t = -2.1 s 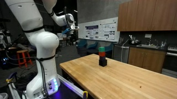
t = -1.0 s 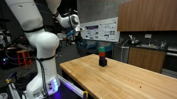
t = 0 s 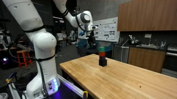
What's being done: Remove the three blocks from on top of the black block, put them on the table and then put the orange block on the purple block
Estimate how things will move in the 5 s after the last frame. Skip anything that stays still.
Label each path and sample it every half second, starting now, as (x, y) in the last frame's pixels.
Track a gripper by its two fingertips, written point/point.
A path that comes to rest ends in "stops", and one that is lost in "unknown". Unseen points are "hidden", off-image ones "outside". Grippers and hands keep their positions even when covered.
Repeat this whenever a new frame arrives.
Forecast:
green block: (102, 50) (102, 50) (102, 50) (102, 50) (101, 50) (98, 49) (95, 49) (95, 49) (93, 51) (90, 54) (88, 57)
gripper: (94, 48)/(91, 48) (100, 45)/(95, 45) (105, 44)/(98, 44) (106, 46)/(100, 45) (105, 50)/(100, 49) (102, 51)/(99, 51) (97, 51)/(94, 51) (97, 51)/(95, 51) (97, 52)/(94, 52) (93, 55)/(90, 55) (90, 59)/(87, 59)

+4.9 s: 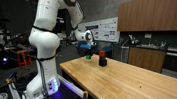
gripper: (90, 59)/(88, 58) (90, 60)/(87, 60) (93, 58)/(88, 57) (98, 55)/(92, 54) (100, 55)/(94, 54) (103, 55)/(96, 55) (105, 55)/(98, 56) (106, 55)/(100, 56) (107, 57)/(101, 57) (107, 57)/(101, 57) (106, 57)/(100, 58)

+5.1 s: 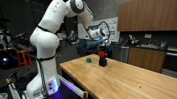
orange block: (101, 54) (100, 54) (99, 53) (98, 53) (96, 52) (94, 53) (94, 56) (95, 57) (94, 62) (89, 65) (89, 65)
purple block: (103, 58) (102, 58) (101, 58) (100, 57) (97, 56) (95, 57) (95, 59) (96, 59) stops
gripper: (105, 58)/(101, 58) (104, 57)/(100, 58) (103, 57)/(99, 57) (102, 56)/(98, 56) (100, 55)/(96, 55) (97, 56)/(93, 56) (96, 59)/(93, 59) (98, 58)/(95, 59) (100, 58)/(95, 59) (101, 56)/(95, 57) (100, 53)/(94, 53)

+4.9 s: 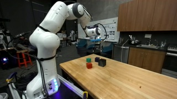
orange block: (89, 65) (89, 65) (89, 65) (89, 65) (89, 65) (89, 65) (90, 65) (91, 62) (93, 56) (95, 54) (97, 55)
gripper: (101, 54)/(95, 54) (97, 53)/(91, 53) (92, 56)/(87, 55) (88, 60)/(84, 59) (90, 62)/(87, 61) (91, 64)/(88, 63) (90, 66)/(88, 64) (91, 63)/(89, 61) (93, 57)/(90, 56) (96, 54)/(93, 53) (99, 54)/(95, 54)

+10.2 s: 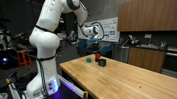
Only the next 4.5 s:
gripper: (95, 54)/(95, 54) (94, 54)/(94, 54) (95, 52)/(95, 52) (99, 52)/(99, 52) (101, 54)/(101, 54) (101, 55)/(101, 55) (101, 55)/(101, 55) (100, 55)/(100, 55) (99, 55)/(99, 55) (103, 54)/(103, 54)

